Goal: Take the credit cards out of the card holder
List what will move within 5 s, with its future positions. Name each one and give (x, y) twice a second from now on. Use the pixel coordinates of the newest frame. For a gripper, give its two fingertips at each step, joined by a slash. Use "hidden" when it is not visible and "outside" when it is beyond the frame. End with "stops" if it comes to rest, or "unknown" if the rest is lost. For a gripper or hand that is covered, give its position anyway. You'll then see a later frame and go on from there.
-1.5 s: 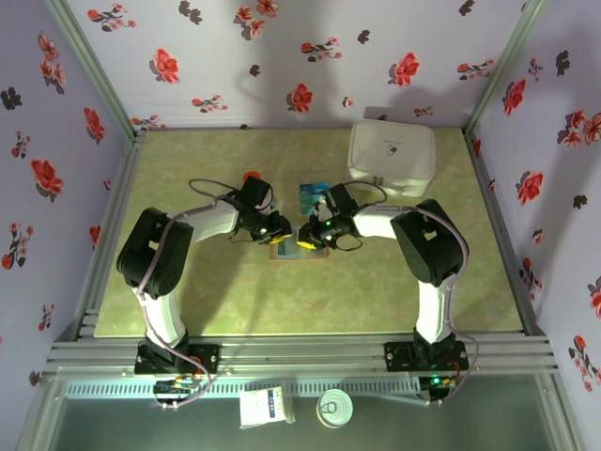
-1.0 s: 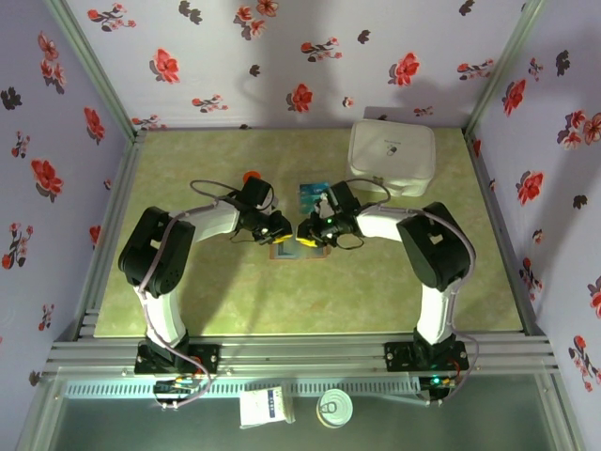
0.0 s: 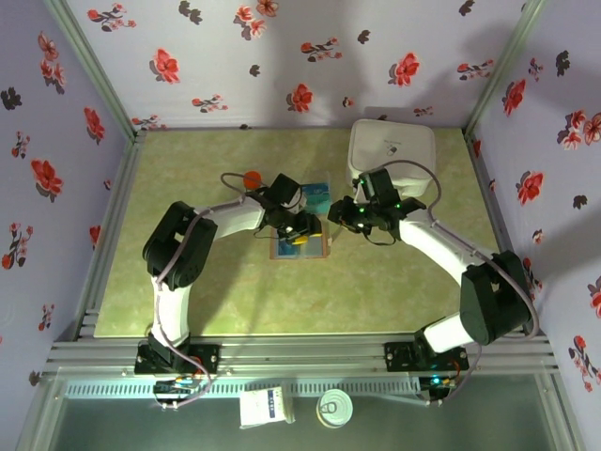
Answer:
robot's left gripper: (308, 237)/(320, 232) (293, 227)/(304, 222) (275, 237)/(280, 235) (276, 241)/(279, 240) (276, 241)/(278, 240) (277, 241)/(278, 240) (274, 242)/(277, 241) (276, 242)/(279, 241) (276, 244)/(278, 243) (276, 243)/(277, 243) (276, 236)/(277, 236)
robot's right gripper: (328, 217)/(335, 220) (317, 225)/(324, 228) (294, 233)/(300, 236) (291, 238)/(295, 240) (291, 240)/(295, 241) (292, 240)/(297, 242) (293, 240)/(299, 242) (290, 235)/(295, 237) (291, 237)/(295, 238) (293, 239)/(298, 241) (296, 234)/(302, 236)

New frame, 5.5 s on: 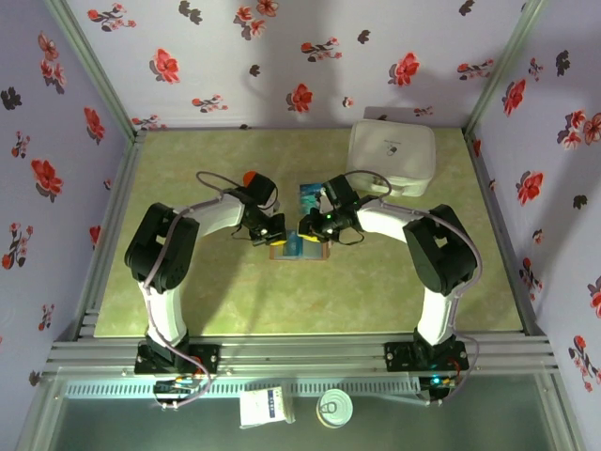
blue credit card: (293, 242) (293, 242) (294, 242) (307, 232) (318, 207) (315, 189) stops
robot's left gripper: (284, 239)/(284, 239) (284, 239)/(284, 239) (284, 239)/(284, 239) (284, 239)/(284, 239) (281, 234)/(282, 234) (266, 242)/(268, 241) (263, 241)/(265, 240) (262, 240)/(264, 239) (262, 240)/(264, 239) (267, 238)/(269, 237) (273, 239)/(273, 238)
robot's right gripper: (298, 234)/(303, 237) (297, 239)/(302, 242) (296, 239)/(298, 240) (310, 232)/(311, 232) (319, 199)/(319, 199) (316, 185)/(316, 184) (315, 181)/(315, 181) (314, 182)/(314, 179) (314, 177)/(314, 170) (312, 184)/(320, 178) (298, 223)/(305, 223)

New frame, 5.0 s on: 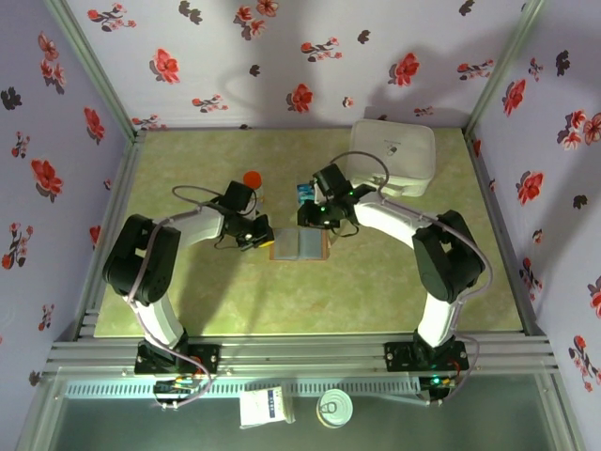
robot's left gripper: (273, 239)/(273, 238) (273, 242)/(273, 242) (272, 242)/(272, 242) (273, 241)/(273, 241) (270, 238)/(270, 238) (277, 233)/(283, 230) (281, 237)/(288, 234) (288, 235)/(293, 233) (294, 234)/(303, 229) (307, 233)/(317, 228) (298, 228)/(308, 222)
robot's right gripper: (298, 222)/(305, 223) (287, 234)/(295, 236) (287, 242)/(292, 243) (291, 242)/(296, 243) (296, 242)/(299, 243) (296, 241)/(298, 243) (296, 240)/(298, 242) (295, 236)/(299, 239) (317, 221)/(323, 224) (329, 219)/(336, 222) (326, 222)/(332, 225)

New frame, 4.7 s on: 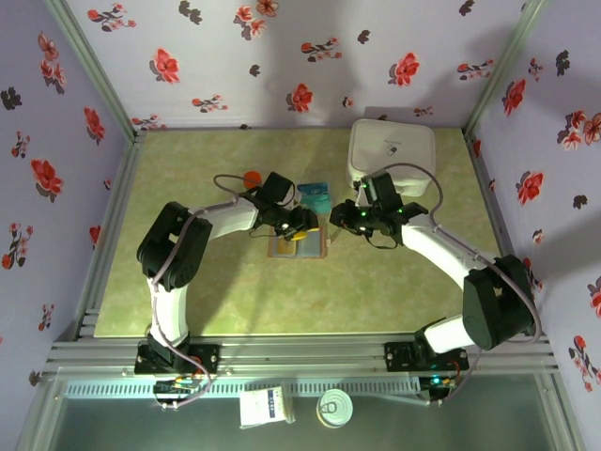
robot's left gripper: (307, 232)/(318, 227) (285, 223)/(294, 218) (274, 233)/(276, 232) (275, 238)/(276, 237) (275, 238)/(275, 238) (275, 238)/(275, 238) (273, 239)/(273, 239) (282, 238)/(282, 238) stops
robot's right gripper: (330, 219)/(336, 222) (314, 225)/(320, 228) (293, 230)/(299, 232) (290, 236)/(295, 238) (288, 238)/(293, 240) (286, 238)/(290, 240) (290, 237)/(295, 239) (292, 232)/(298, 234) (296, 236)/(302, 238) stops

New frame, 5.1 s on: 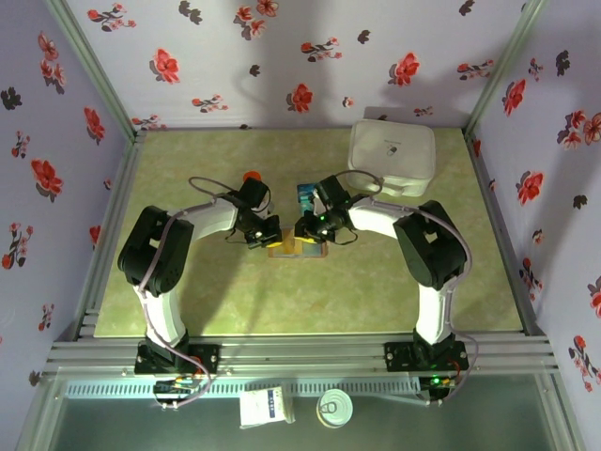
gold credit card: (292, 241) (292, 241) (292, 241) (291, 241) (291, 240) (298, 238) (303, 236) (303, 236) (311, 222) (319, 197) (316, 174)
robot's left gripper: (280, 241)/(280, 241) (280, 241)/(280, 241) (280, 241)/(280, 241) (280, 241)/(280, 241) (279, 241)/(279, 241) (279, 241)/(279, 241) (279, 241)/(280, 241) (279, 241)/(279, 241) (279, 240)/(279, 240) (270, 236)/(272, 235) (253, 245)/(256, 243)
robot's right gripper: (294, 237)/(300, 239) (295, 237)/(301, 239) (296, 239)/(302, 241) (295, 239)/(298, 241) (295, 239)/(296, 240) (305, 234)/(305, 234) (307, 234)/(307, 234) (303, 236)/(304, 237) (311, 221)/(312, 221) (319, 196)/(319, 196) (315, 174)/(315, 173)

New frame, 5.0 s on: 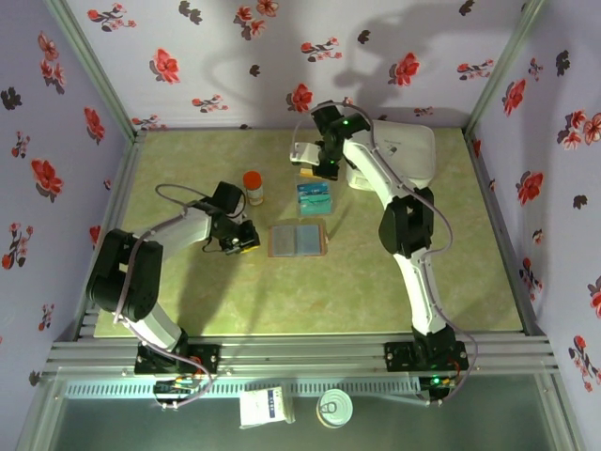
robot's left gripper: (253, 245)/(256, 243) (250, 244)/(253, 243) (249, 245)/(252, 244) (249, 245)/(252, 244) (249, 247)/(252, 246) (249, 247)/(252, 246) (248, 246)/(250, 245) (247, 247)/(250, 246) (250, 245)/(253, 243) (267, 237)/(267, 237) (272, 239)/(272, 239)
robot's right gripper: (315, 174)/(315, 173) (312, 175)/(313, 169) (310, 165)/(311, 156) (311, 181)/(313, 162) (310, 183)/(313, 164) (309, 178)/(312, 161) (308, 166)/(312, 150) (307, 169)/(311, 153) (309, 165)/(315, 148) (303, 189)/(314, 183) (292, 227)/(298, 228)

